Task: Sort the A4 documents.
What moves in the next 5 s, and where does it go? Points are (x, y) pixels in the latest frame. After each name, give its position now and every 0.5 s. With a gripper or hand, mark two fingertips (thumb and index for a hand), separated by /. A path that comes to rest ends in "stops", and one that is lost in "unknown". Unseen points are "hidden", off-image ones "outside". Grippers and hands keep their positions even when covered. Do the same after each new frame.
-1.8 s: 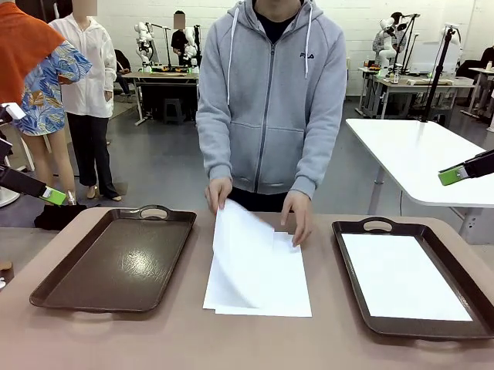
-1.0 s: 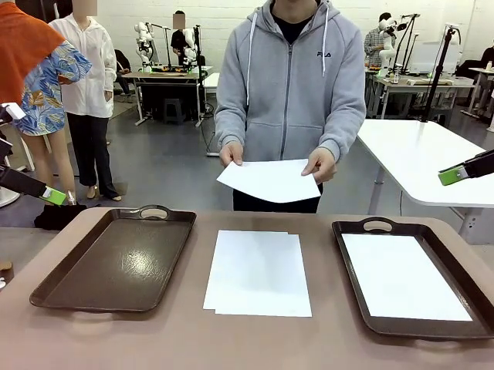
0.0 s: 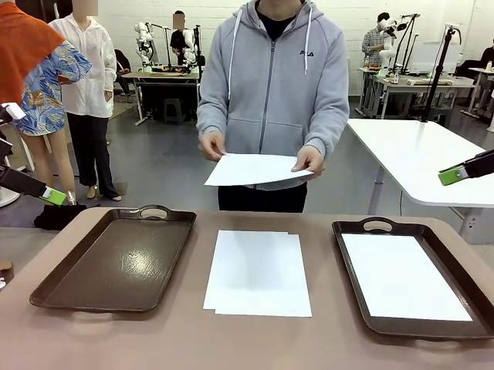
white A4 sheet: (258, 169) (252, 167) (250, 167) (253, 166) (256, 164) (258, 163) (256, 161) (255, 159) (252, 158) stops
hand on the left: (224, 154)/(220, 160) (133, 194)/(113, 209) (145, 197)/(126, 217) (149, 196)/(130, 215) (152, 195)/(134, 214) (154, 195)/(136, 213) stops
hand on the right: (293, 170)/(303, 176) (286, 169)/(294, 176) (283, 169)/(292, 175) (286, 168)/(296, 173) (289, 166)/(299, 171) (291, 165)/(302, 170) (289, 164)/(301, 168) (288, 162)/(300, 166) stops
robot's left gripper: (60, 200)/(43, 193) (60, 200)/(43, 193) (60, 200)/(43, 193) (60, 200)/(43, 193) (60, 200)/(43, 193) (62, 202)/(46, 196) (112, 186)/(98, 190) (166, 178)/(150, 193) (177, 147)/(168, 173) (199, 137)/(197, 169) (215, 135)/(213, 170)

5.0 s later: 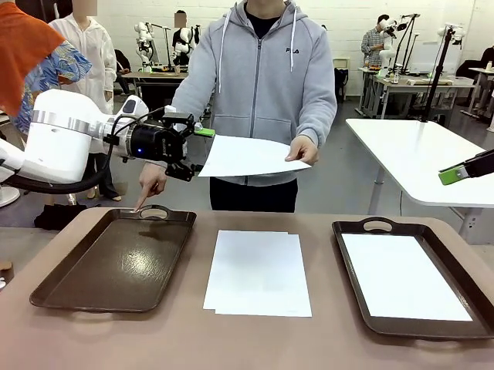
white A4 sheet: (251, 156) (252, 162) (253, 165) (255, 166) (254, 167) (246, 172) (232, 178) (231, 180) (231, 181) (228, 181) (203, 190)
hand on the right: (286, 160)/(299, 163) (287, 161)/(300, 164) (288, 162)/(301, 165) (288, 163)/(301, 166) (291, 167)/(299, 170) (295, 177)/(293, 180) (283, 179)/(289, 187) (301, 206)/(307, 209) (299, 210)/(305, 213) stops
robot's left gripper: (215, 135)/(213, 170) (227, 138)/(224, 172) (231, 145)/(229, 171) (233, 152)/(232, 162) (233, 156)/(233, 158) (232, 158)/(232, 159) (229, 161)/(229, 161) (228, 160)/(228, 160) (228, 160)/(228, 161) (225, 160)/(225, 160) (197, 171)/(197, 171)

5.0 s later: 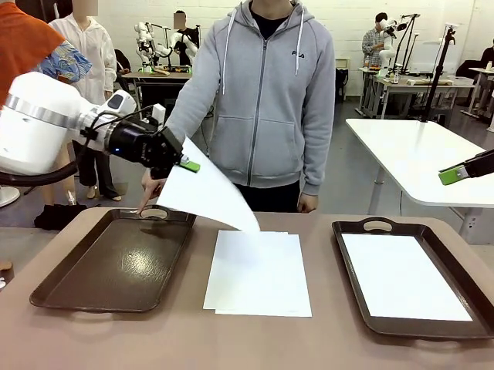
white A4 sheet: (203, 190) (175, 216) (159, 234) (152, 237) (143, 243) (133, 251) (133, 253) (132, 256) (132, 258) stops
hand on the left: (156, 196)/(138, 214) (155, 196)/(138, 214) (151, 196)/(134, 215) (151, 197)/(134, 214) (176, 199)/(165, 210) (208, 203)/(203, 207) (210, 202)/(204, 208) stops
robot's left gripper: (197, 171)/(197, 171) (170, 192)/(170, 193) (151, 220)/(150, 220) (134, 231)/(134, 231) (123, 240)/(123, 240) (112, 244)/(112, 244) (113, 248)/(110, 249) (118, 247)/(103, 250) (117, 243)/(91, 246) (115, 240)/(88, 243) (118, 236)/(91, 240)

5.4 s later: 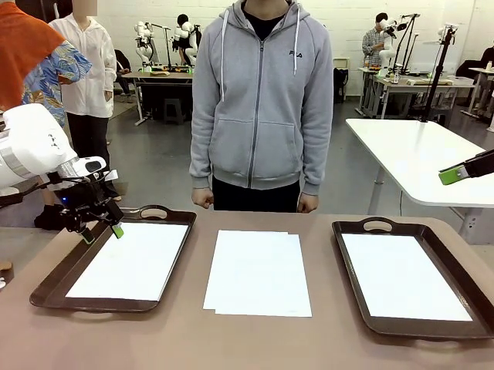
hand on the left: (211, 203)/(207, 208) (211, 202)/(206, 208) (210, 201)/(205, 207) (210, 201)/(205, 207) (210, 202)/(205, 208) (210, 202)/(205, 208) (210, 203)/(206, 209) (211, 204)/(206, 210) (220, 200)/(213, 208) (235, 227)/(212, 232) (231, 235)/(213, 238)
hand on the right: (299, 210)/(304, 213) (297, 210)/(303, 213) (295, 210)/(301, 213) (295, 210)/(300, 213) (296, 210)/(301, 213) (297, 210)/(302, 213) (298, 210)/(303, 213) (299, 210)/(305, 213) (300, 211)/(309, 215) (286, 223)/(300, 233) (281, 227)/(296, 239)
robot's left gripper: (118, 236)/(91, 241) (118, 236)/(91, 241) (104, 226)/(76, 229) (80, 187)/(48, 186) (90, 147)/(70, 148) (105, 151)/(95, 146) (114, 157)/(103, 146) (113, 160)/(101, 150) stops

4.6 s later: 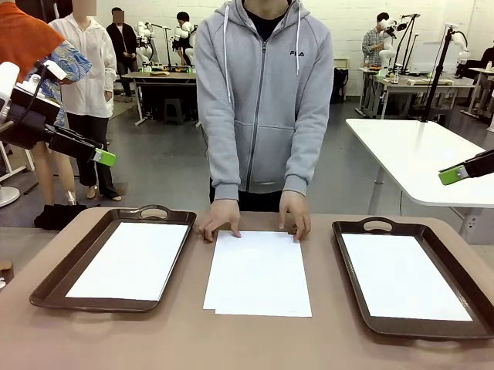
white A4 sheet: (252, 270) (250, 269) (247, 249) (254, 197) (249, 176) (249, 163) (249, 158) (251, 152) (248, 157) (251, 158) (257, 156)
hand on the left: (239, 237)/(210, 240) (229, 235)/(214, 237) (220, 215)/(213, 219) (223, 175)/(218, 181) (215, 168)/(206, 173) (214, 160)/(215, 166) (213, 156)/(222, 164) (212, 151)/(224, 160) (213, 157)/(220, 164) (217, 158)/(219, 164) (222, 156)/(220, 162)
hand on the right: (282, 227)/(297, 239) (280, 227)/(295, 239) (290, 217)/(295, 231) (277, 187)/(292, 194) (275, 169)/(289, 175) (278, 161)/(291, 166) (278, 156)/(291, 162) (291, 139)/(300, 144) (376, 179)/(403, 186) (397, 196)/(426, 207) (397, 204)/(425, 218)

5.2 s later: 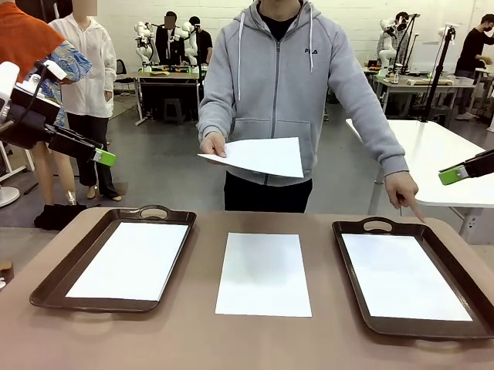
hand on the right: (398, 207)/(425, 222) (389, 207)/(416, 221) (384, 205)/(410, 219) stops
robot's right gripper: (444, 177)/(440, 180) (444, 177)/(440, 180) (444, 177)/(440, 180) (437, 177)/(433, 177) (393, 170)/(389, 160) (352, 178)/(344, 159) (324, 173)/(317, 147) (304, 174)/(298, 145) (295, 177)/(288, 149) (287, 168)/(283, 138) (285, 166)/(282, 133)

